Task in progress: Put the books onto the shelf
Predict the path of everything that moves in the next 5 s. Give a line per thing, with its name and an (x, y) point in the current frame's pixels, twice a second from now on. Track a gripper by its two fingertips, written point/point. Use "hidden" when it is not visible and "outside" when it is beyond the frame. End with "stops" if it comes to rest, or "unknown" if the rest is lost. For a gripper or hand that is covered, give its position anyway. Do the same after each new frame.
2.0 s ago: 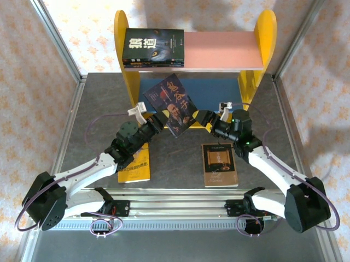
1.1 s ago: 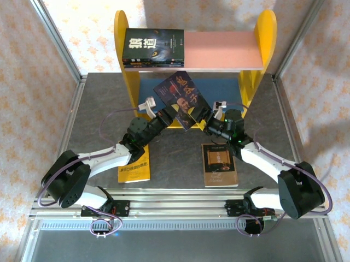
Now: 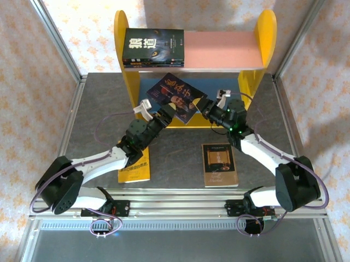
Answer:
dark purple portrait book: (176, 98) (181, 96) (172, 97) (166, 93) (164, 96) (163, 97) (163, 97) (162, 97) stops
robot's left gripper: (169, 108)/(174, 104) (147, 113)/(156, 109) (135, 120)/(146, 116) (133, 121)/(145, 117) (133, 121)/(145, 117) (132, 123)/(144, 118) (131, 123)/(144, 118) stops
robot's right gripper: (195, 101)/(195, 102) (197, 96)/(197, 97) (188, 94)/(188, 95) (182, 90)/(183, 90) (180, 92)/(181, 92) (179, 90)/(185, 93) (184, 94)/(192, 96) (179, 98)/(186, 99) (178, 97)/(184, 97) stops

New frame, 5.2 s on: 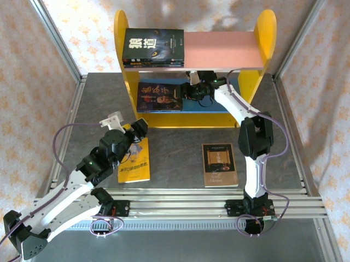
robot's left gripper: (130, 124)/(142, 119) (131, 123)/(146, 119) (134, 123)/(149, 118) (138, 116)/(152, 112) (139, 111)/(154, 108) stops
robot's right gripper: (176, 95)/(183, 96) (177, 100)/(185, 101) (177, 103)/(185, 104) stops

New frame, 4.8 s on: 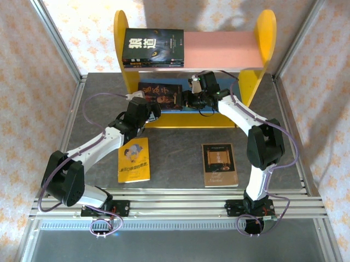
brown and black book: (219, 165) (219, 165) (219, 165) (219, 165) (219, 165) (219, 165) (213, 162) (188, 150) stops
robot's left gripper: (141, 110)/(155, 107) (142, 109)/(156, 106) (141, 109)/(155, 106) (136, 106)/(151, 103) (121, 110)/(139, 107) (126, 133)/(142, 131) (135, 138)/(150, 135) (137, 140)/(151, 137) (145, 140)/(159, 139) (149, 142)/(163, 140) (153, 145)/(167, 143)
robot's right gripper: (175, 102)/(182, 104) (175, 101)/(182, 103) (175, 101)/(182, 103) (174, 101)/(183, 103) (184, 103)/(194, 105) (210, 136)/(224, 139) (206, 158)/(219, 161) (174, 141)/(186, 144) (183, 137)/(195, 139) (192, 147)/(206, 148) (191, 150)/(204, 150)

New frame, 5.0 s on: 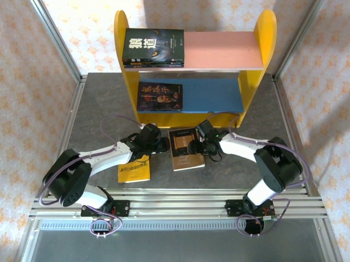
brown and black book: (186, 149) (181, 147) (176, 146) (173, 146) (176, 145) (176, 145) (177, 143) (180, 128) (180, 104) (182, 95) (183, 94)
robot's left gripper: (153, 145)/(167, 143) (156, 149)/(169, 147) (158, 149)/(170, 146) (161, 147)/(173, 144) (165, 143)/(175, 142) (166, 144)/(170, 143) (170, 144)/(172, 144) (176, 128)/(178, 128) (173, 107)/(175, 106) (175, 98)/(177, 97) (181, 99)/(182, 98)
robot's right gripper: (191, 150)/(204, 150) (191, 150)/(197, 150) (186, 150)/(189, 150) (183, 150)/(186, 151) (180, 149)/(185, 150) (179, 149)/(186, 150) (195, 146)/(206, 148) (210, 133)/(222, 138) (205, 121)/(214, 129) (199, 112)/(204, 123) (195, 108)/(197, 120)

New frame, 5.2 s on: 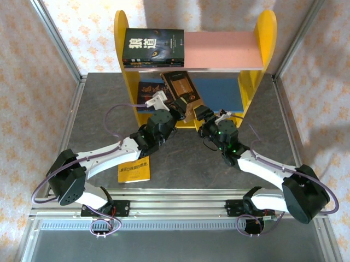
brown and black book: (183, 95) (182, 95) (182, 95) (182, 94) (175, 99) (169, 96) (167, 94) (165, 93) (163, 92) (161, 92) (160, 93)
robot's left gripper: (181, 100)/(182, 99) (178, 99)/(180, 99) (169, 102)/(178, 97) (151, 105)/(164, 101) (145, 113)/(158, 110) (146, 115)/(160, 113) stops
robot's right gripper: (194, 108)/(195, 118) (197, 109)/(197, 111) (201, 103)/(201, 104) (201, 92)/(201, 93) (194, 96)/(194, 96) (188, 91)/(189, 92) (185, 89)/(185, 89) (183, 89)/(184, 89) (181, 88)/(182, 88) (177, 87)/(178, 87) (177, 88)/(178, 89)

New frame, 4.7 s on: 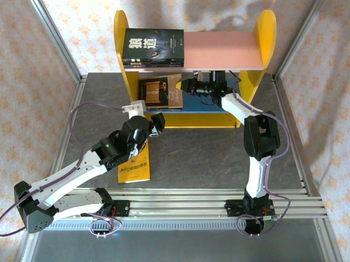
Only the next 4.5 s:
robot's right gripper: (177, 87)/(177, 87) (176, 89)/(180, 91) (178, 89)/(186, 91) (181, 91)/(188, 92) (180, 96)/(185, 96) (180, 97)/(183, 97) (180, 97)/(183, 97) (178, 97)/(184, 97) (178, 98)/(186, 98) (175, 97)/(183, 97)

